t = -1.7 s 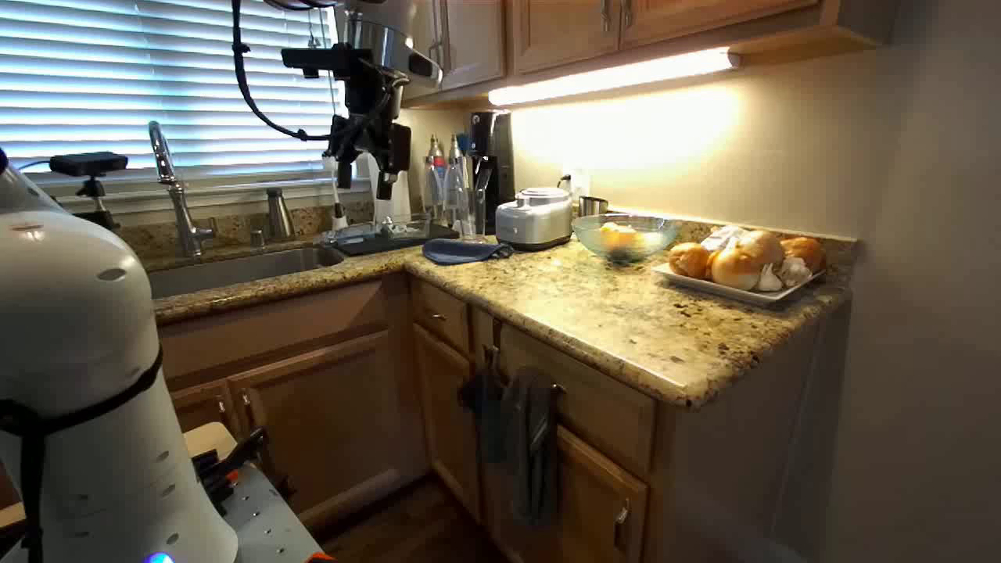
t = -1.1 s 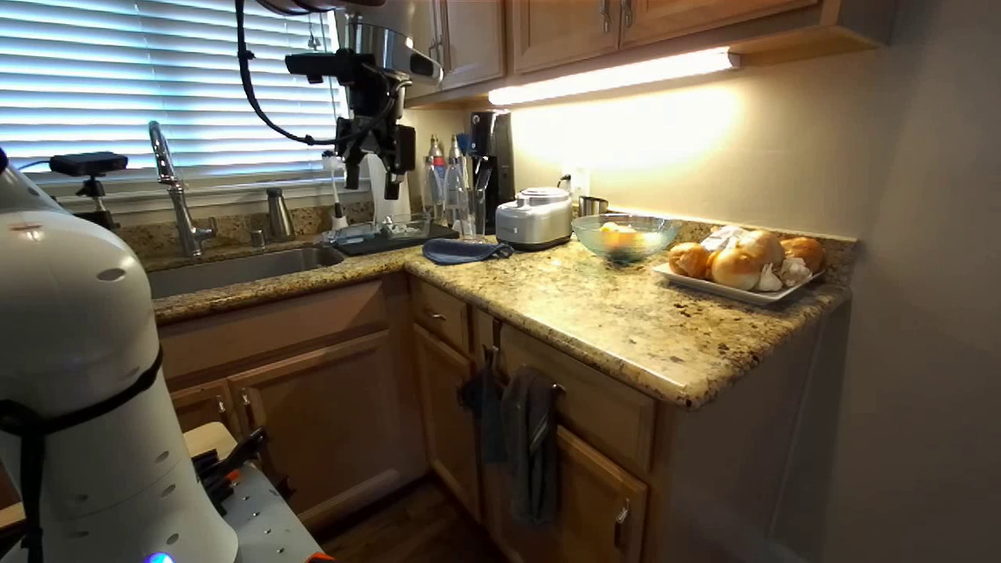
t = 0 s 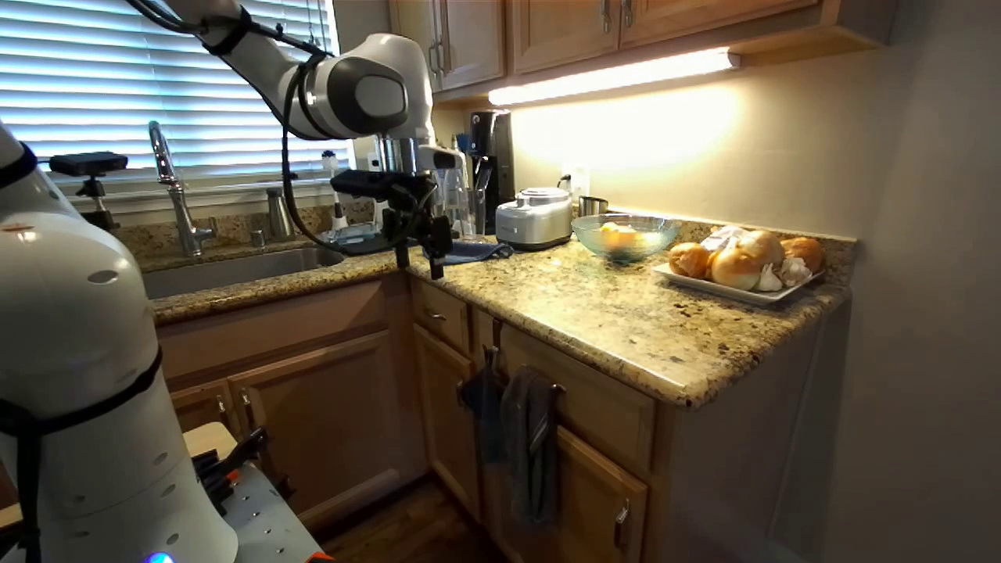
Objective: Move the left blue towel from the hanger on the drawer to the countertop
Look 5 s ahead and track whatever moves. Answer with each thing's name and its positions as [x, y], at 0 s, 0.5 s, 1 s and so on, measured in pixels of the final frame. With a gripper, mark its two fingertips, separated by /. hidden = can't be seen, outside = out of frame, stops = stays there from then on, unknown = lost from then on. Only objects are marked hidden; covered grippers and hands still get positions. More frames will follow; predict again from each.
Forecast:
gripper: [438, 276]/[407, 267] [438, 277]/[407, 268] [451, 309]/[421, 297] [463, 340]/[434, 327] [464, 338]/[435, 325] [477, 358]/[443, 349] [488, 363]/[453, 357] [479, 368]/[444, 363] [486, 379]/[451, 375] [501, 386]/[465, 382] [506, 389]/[472, 385]

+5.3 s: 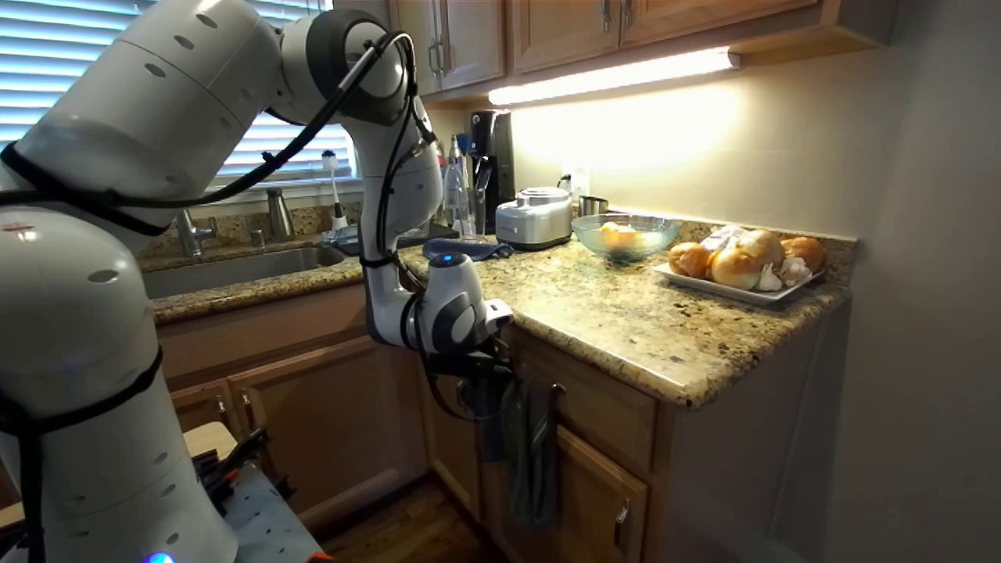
dark blue towel: [485, 411] [484, 404] [483, 396] [482, 389] [481, 384] [480, 380] [480, 383] [481, 385] [488, 357] [494, 324] [505, 304]
gripper: [503, 390]/[478, 387] [493, 392]/[485, 391] [494, 379]/[490, 378] [488, 362]/[484, 362] [483, 357]/[479, 356] [489, 349]/[485, 349] [473, 360]/[469, 360] [484, 348]/[479, 349] [494, 321]/[490, 322] [508, 284]/[504, 286] [533, 256]/[530, 258]

